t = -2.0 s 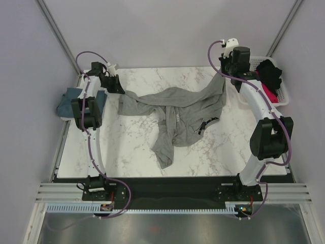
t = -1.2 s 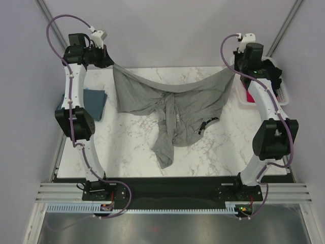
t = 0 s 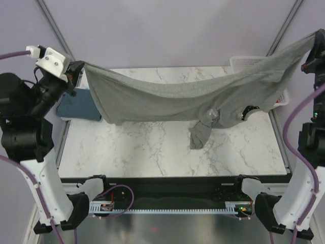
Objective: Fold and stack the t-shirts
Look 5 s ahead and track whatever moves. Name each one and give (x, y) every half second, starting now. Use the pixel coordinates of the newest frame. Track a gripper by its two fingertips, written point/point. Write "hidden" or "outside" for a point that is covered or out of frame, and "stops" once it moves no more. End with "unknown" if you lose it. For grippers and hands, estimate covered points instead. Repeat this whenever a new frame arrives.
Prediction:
grey t-shirt: (196, 96) (188, 139) (177, 140) (173, 134) (169, 127) (169, 124) (169, 121) (168, 116) (167, 116) (167, 118) (168, 119)
robot's left gripper: (82, 61)/(82, 61) (43, 79)/(43, 79) (67, 48)/(67, 48) (100, 66)/(100, 66) (107, 78)/(107, 78) (106, 76)/(106, 76) (105, 74)/(105, 74) (102, 71)/(102, 71) (104, 71)/(104, 71) (100, 75)/(100, 75) (106, 77)/(106, 77)
robot's right gripper: (323, 29)/(323, 29) outside (321, 12)/(321, 12) (233, 50)/(233, 50) (220, 64)/(220, 64) (224, 57)/(224, 57) (224, 58)/(224, 58) (226, 56)/(226, 56) (229, 53)/(229, 53) (229, 68)/(229, 68) (237, 63)/(237, 63)

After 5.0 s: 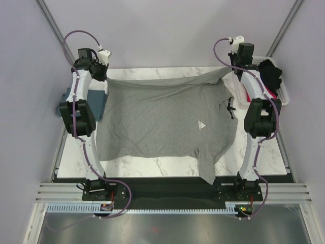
grey t-shirt: (168, 119) (168, 120) (168, 124) (169, 126) stops
robot's left gripper: (106, 78)/(106, 78) (104, 78)/(104, 78) (102, 85)/(102, 85) (103, 97)/(103, 97) (103, 106)/(103, 106) (104, 111)/(104, 111) (97, 105)/(104, 105) (124, 123)/(130, 125) (128, 130)/(133, 132) (128, 135)/(134, 136) (128, 135)/(134, 136)
robot's right gripper: (237, 63)/(237, 63) (236, 72)/(236, 72) (238, 78)/(238, 78) (238, 89)/(238, 89) (236, 96)/(236, 96) (233, 103)/(233, 103) (227, 99)/(237, 96) (211, 120)/(217, 117) (208, 126)/(214, 122) (209, 118)/(215, 114) (207, 114)/(212, 111)

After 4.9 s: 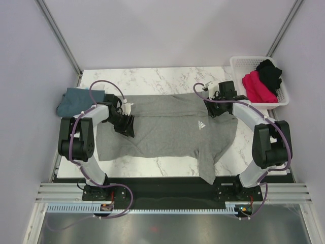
robot's right gripper: (208, 115)/(214, 111) (203, 118)/(208, 115) (206, 120)/(211, 116) (209, 119)/(214, 116) (211, 117)/(217, 113) (214, 111)/(220, 107) (206, 124)/(211, 121) (208, 127)/(213, 123) (213, 119)/(219, 116) (211, 116)/(216, 112) (208, 119)/(213, 116)

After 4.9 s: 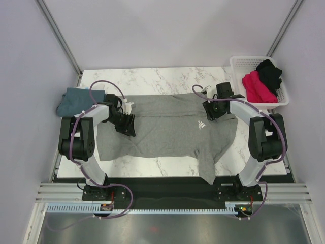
robot's right gripper: (208, 119)/(213, 116) (210, 122)/(215, 118) (211, 120)/(216, 117) (214, 116)/(219, 113) (214, 115)/(219, 112) (210, 114)/(216, 111) (208, 118)/(213, 115) (212, 114)/(217, 112) (217, 111)/(223, 109) (221, 104)/(227, 102) (212, 118)/(217, 116)

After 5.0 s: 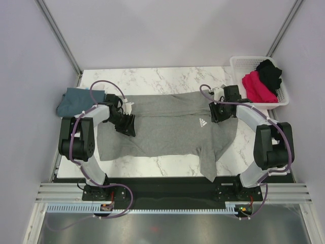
robot's right gripper: (212, 121)/(216, 119) (211, 116)/(215, 114) (214, 116)/(218, 114) (215, 115)/(216, 115) (216, 111)/(216, 111) (215, 119)/(215, 119) (214, 120)/(215, 119) (214, 119)/(214, 119) (213, 119)/(215, 118) (213, 120)/(214, 119) (213, 120)/(213, 120)

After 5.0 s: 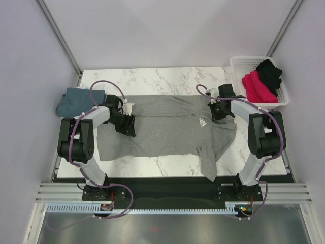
robot's left gripper: (130, 134)/(135, 136) (130, 134)/(135, 136) (130, 134)/(135, 136) (130, 134)/(135, 136) (130, 134)/(135, 136) (130, 134)/(135, 136) (130, 134)/(135, 136) (130, 134)/(135, 136) (128, 128)/(134, 129) (124, 105)/(129, 106) (122, 98)/(128, 99)
robot's right gripper: (213, 120)/(213, 120) (213, 117)/(213, 117) (211, 121)/(214, 120) (210, 119)/(212, 119) (210, 119)/(210, 119) (210, 115)/(210, 115) (206, 123)/(206, 123) (206, 112)/(209, 110) (216, 104)/(219, 104) (215, 99)/(219, 98) (217, 94)/(221, 93)

